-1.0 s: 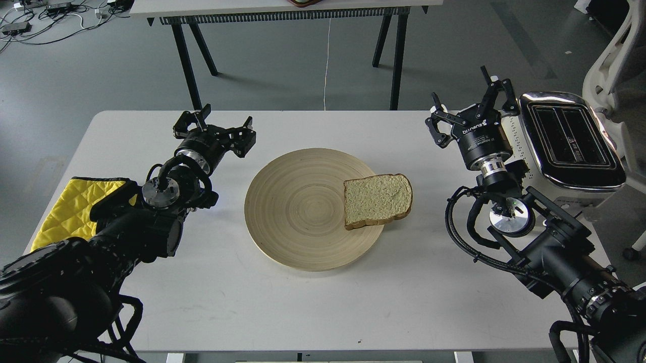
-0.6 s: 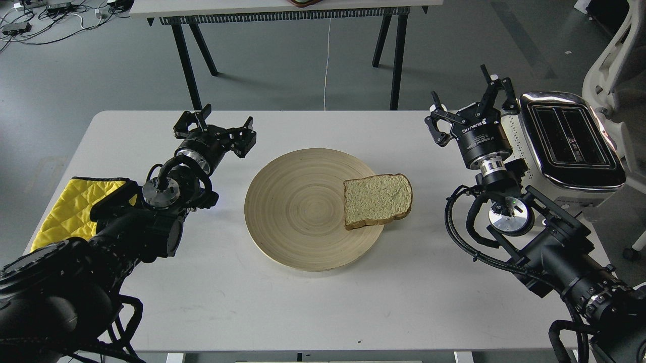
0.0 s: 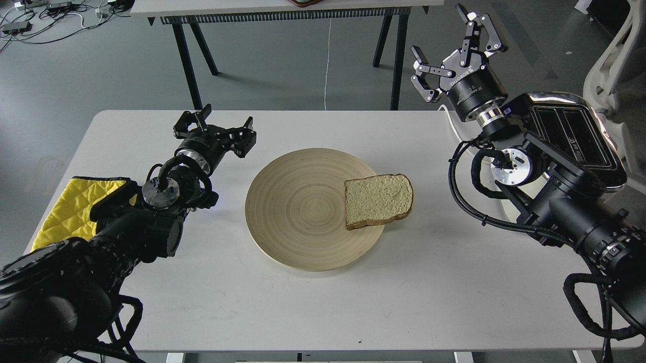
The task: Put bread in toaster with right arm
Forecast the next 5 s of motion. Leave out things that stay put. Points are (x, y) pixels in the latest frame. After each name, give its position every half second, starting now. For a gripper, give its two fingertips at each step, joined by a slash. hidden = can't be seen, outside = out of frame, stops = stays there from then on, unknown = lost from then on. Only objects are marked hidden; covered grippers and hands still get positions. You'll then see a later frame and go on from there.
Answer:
slice of bread: (378, 201) (378, 201) (378, 201) (378, 201) (378, 201) (378, 201) (378, 201) (377, 196) (376, 184) (431, 123) (534, 58)
robot's right gripper: (458, 5)/(419, 44) (411, 44)/(410, 82) (422, 94)/(428, 126) (421, 145)/(430, 173) (407, 168)/(418, 193) (406, 177)/(416, 196) (403, 182)/(410, 195) (403, 186)/(405, 191) (402, 174)/(402, 174) (436, 68)/(436, 68) outside

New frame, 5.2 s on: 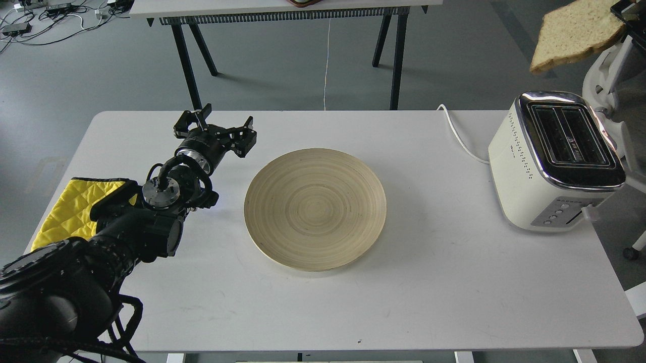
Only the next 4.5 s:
slice of bread: (575, 32) (596, 69) (595, 91) (591, 104) (590, 113) (584, 121) (580, 125) (572, 130) (565, 133) (564, 132)
robot's right gripper: (628, 10)/(628, 10) outside (629, 68)/(629, 68) (627, 81)/(627, 81) (627, 90)/(627, 90) (615, 98)/(617, 99) (602, 99)/(624, 112) (592, 24)/(613, 57) (471, 11)/(457, 61) (460, 59)/(425, 98)

